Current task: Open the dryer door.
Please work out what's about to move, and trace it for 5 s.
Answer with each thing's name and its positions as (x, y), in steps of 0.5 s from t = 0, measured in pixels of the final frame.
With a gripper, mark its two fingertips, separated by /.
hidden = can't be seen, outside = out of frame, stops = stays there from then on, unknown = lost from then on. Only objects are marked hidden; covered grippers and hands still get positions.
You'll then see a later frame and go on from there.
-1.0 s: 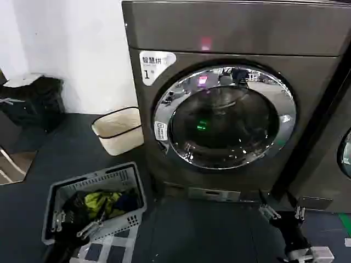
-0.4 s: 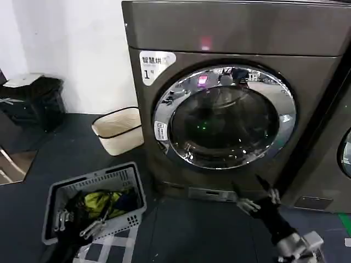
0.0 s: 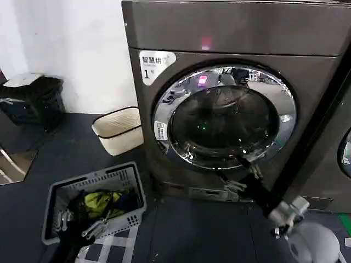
round chrome-rimmed glass dryer door: (225, 118) (225, 118) (225, 118) (225, 118) (224, 120) (223, 125) (225, 136) (232, 148) (236, 155) (239, 158) (250, 166)
left gripper: (83, 191)/(112, 198) (84, 192)/(113, 201) (84, 194)/(113, 202) (84, 195)/(113, 202) (83, 193)/(112, 200) (78, 185)/(107, 190) (82, 168)/(105, 172) (107, 160)/(125, 168) (144, 158)/(158, 170) (180, 162)/(189, 180) (202, 173)/(211, 196)
right gripper: (214, 170)/(237, 157) (184, 157)/(201, 144) (167, 148)/(184, 134) (156, 144)/(172, 128) (151, 149)/(167, 131) (149, 169)/(166, 143) (164, 194)/(171, 166) (185, 225)/(188, 192) (220, 228)/(222, 196) (259, 211)/(265, 184) outside

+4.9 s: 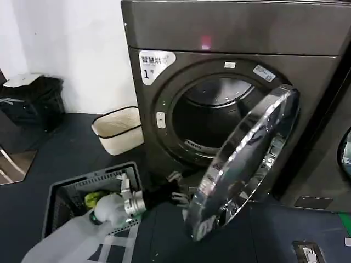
round chrome-rimmed glass dryer door: (243, 162) (274, 180) (301, 183) (321, 183) (331, 180) (339, 172) (343, 167) stops
left gripper: (196, 170)/(205, 193) (225, 184)/(235, 210) (258, 188)/(271, 214) (286, 187)/(301, 214) (307, 181)/(324, 208) (308, 163)/(329, 188) (292, 148)/(311, 173) (242, 155)/(259, 178) (185, 166)/(200, 189) (134, 177)/(145, 198) (108, 184)/(113, 207)

